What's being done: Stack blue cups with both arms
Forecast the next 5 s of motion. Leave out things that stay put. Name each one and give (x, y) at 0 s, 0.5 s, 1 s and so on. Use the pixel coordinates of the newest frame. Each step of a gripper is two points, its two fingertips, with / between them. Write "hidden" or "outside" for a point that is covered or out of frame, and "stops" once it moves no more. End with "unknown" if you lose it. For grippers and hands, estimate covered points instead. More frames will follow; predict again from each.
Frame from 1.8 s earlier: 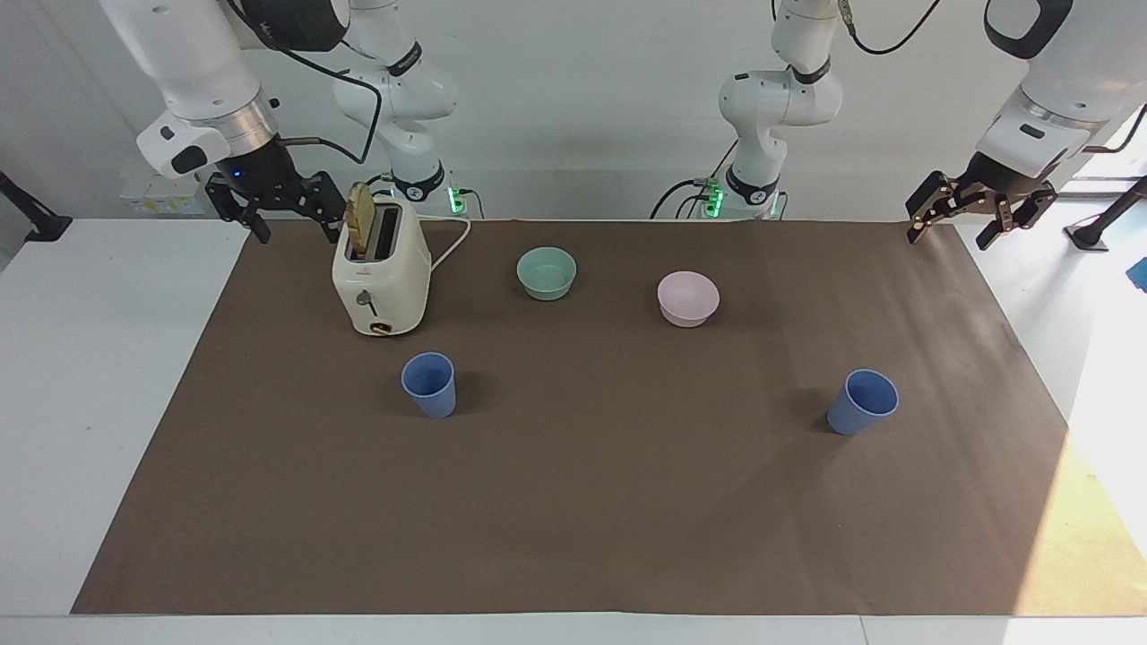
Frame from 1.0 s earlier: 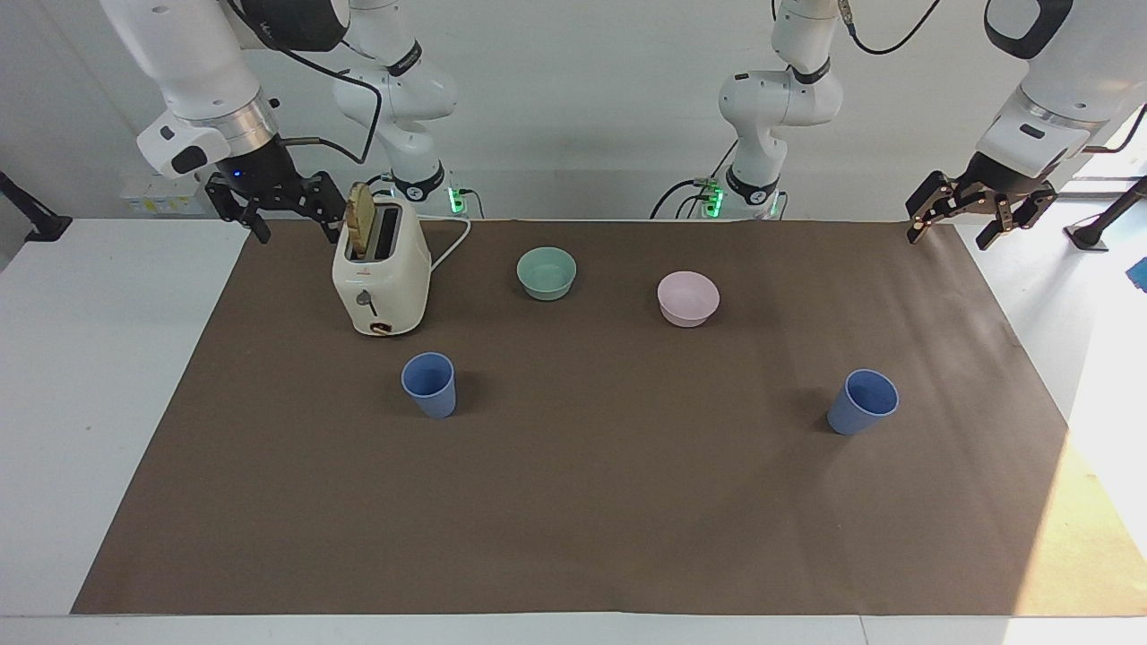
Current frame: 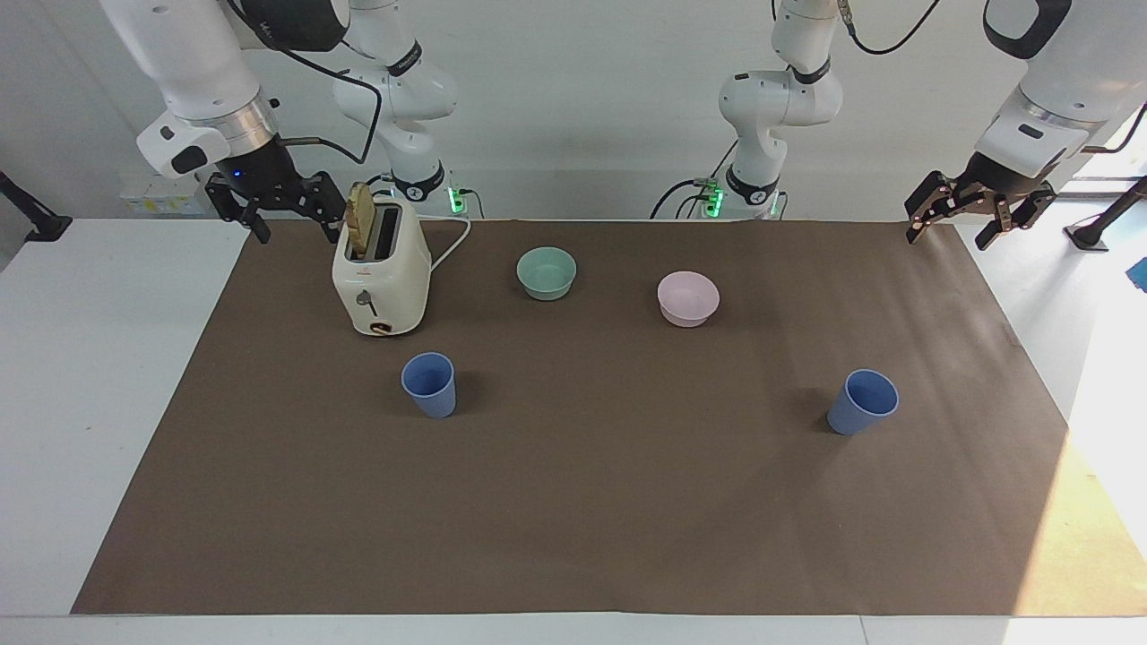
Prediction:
right gripper: (910, 242)/(982, 249) (909, 242)/(980, 249) (908, 242)/(979, 249) (906, 242)/(977, 249) (904, 248)/(974, 255) (891, 282)/(958, 289) (875, 338)/(936, 344) (878, 381)/(932, 385) (888, 398)/(938, 403) (875, 402)/(919, 405) (882, 404)/(891, 406)

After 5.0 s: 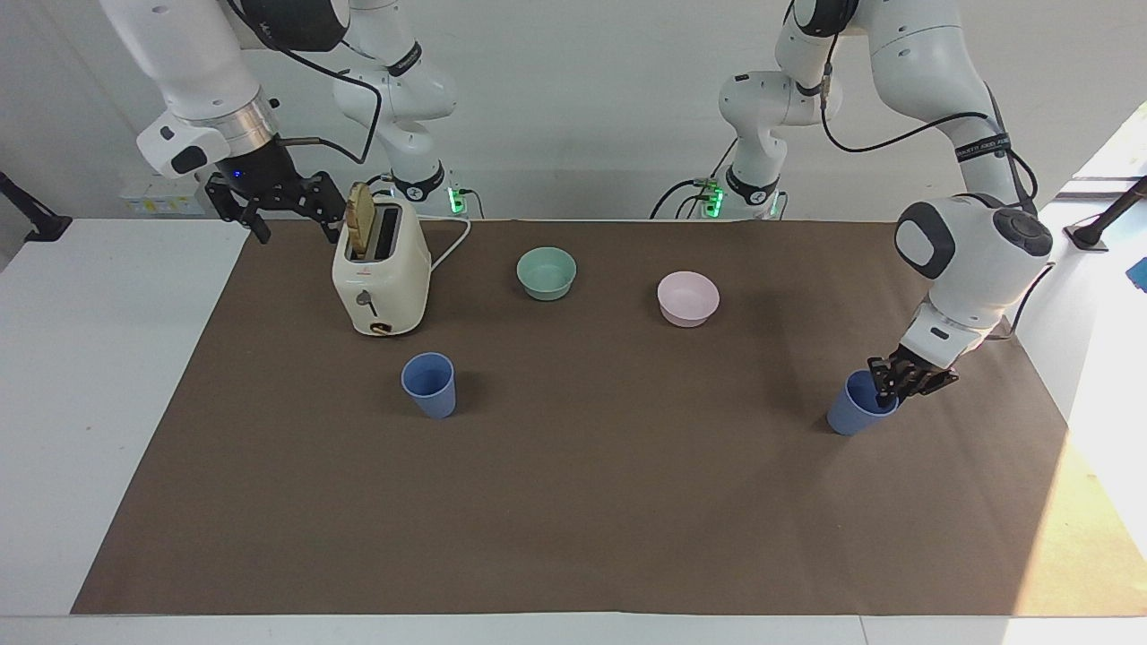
blue cup: (864, 401) (831, 394) (711, 373) (654, 363) stops
left gripper: (263, 242)/(335, 242) (263, 242)/(335, 242) (263, 242)/(335, 242) (266, 242)/(337, 242) (268, 243)/(340, 242) (276, 250)/(346, 248) (312, 276)/(378, 273) (363, 321)/(423, 322) (364, 353)/(422, 356) (360, 367)/(416, 370) (366, 375)/(418, 377)
right gripper: (885, 405)/(894, 407) (852, 392)/(859, 394) (730, 369)/(737, 371) (666, 361)/(680, 363) (662, 357)/(706, 360) (751, 323)/(812, 329) (859, 279)/(926, 285) (907, 262)/(978, 266) (919, 264)/(990, 267) stops

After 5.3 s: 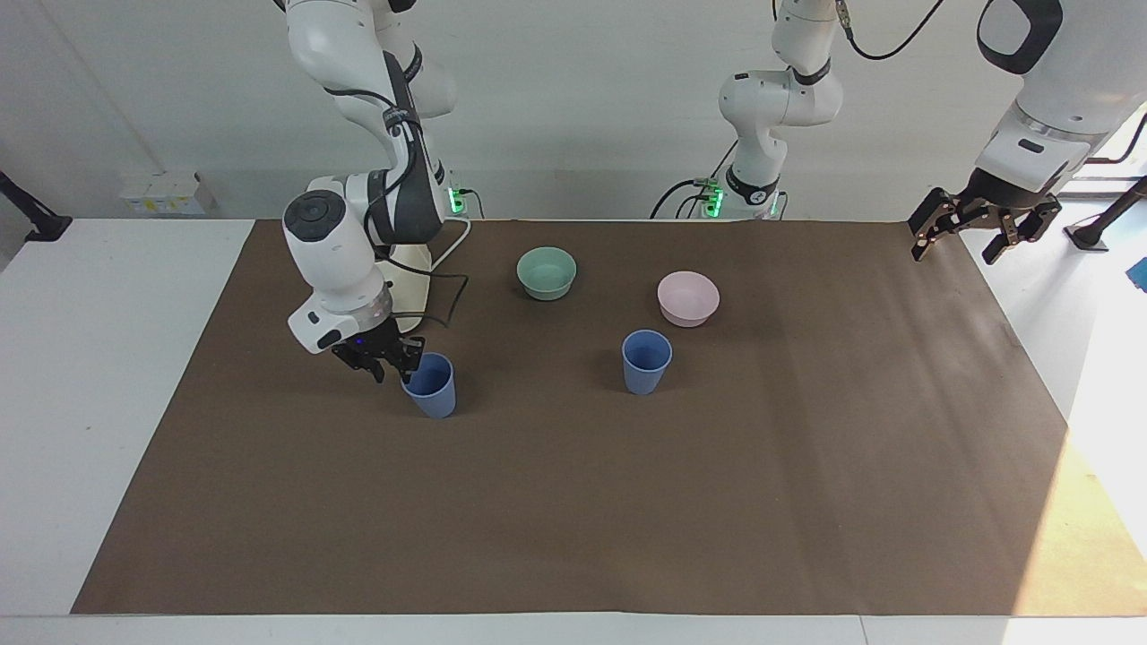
blue cup: (428, 385) (428, 385) (438, 386) (494, 358) (584, 326) (631, 321) (651, 326) (651, 330) (654, 338) (647, 354) (647, 355)
left gripper: (380, 382)/(407, 382) (398, 385)/(407, 382) (409, 384)/(416, 380) (464, 352)/(471, 349) (553, 320)/(561, 316) (603, 314)/(610, 311) (624, 319)/(631, 315) (624, 323)/(631, 319) (629, 331)/(639, 328) (597, 326)/(650, 325) (504, 292)/(570, 288)

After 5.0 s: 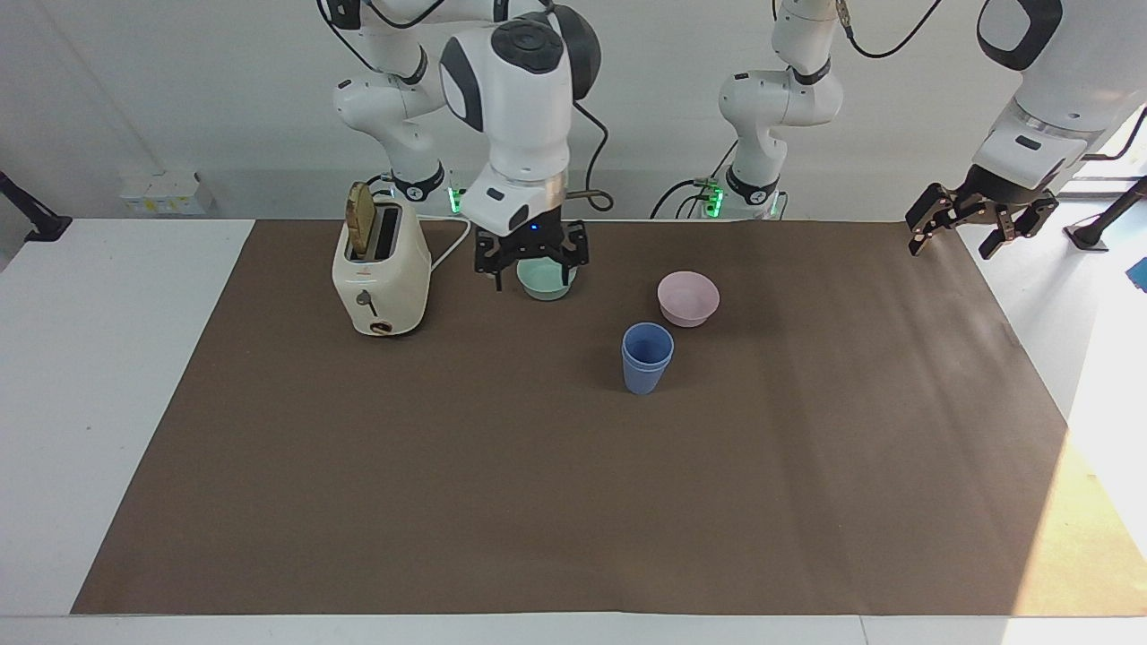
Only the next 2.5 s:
left gripper: (500, 290)/(566, 287) (362, 249)/(439, 244) (279, 241)/(354, 239) (257, 230)/(331, 228) (258, 235)/(333, 232) (260, 252)/(333, 250)

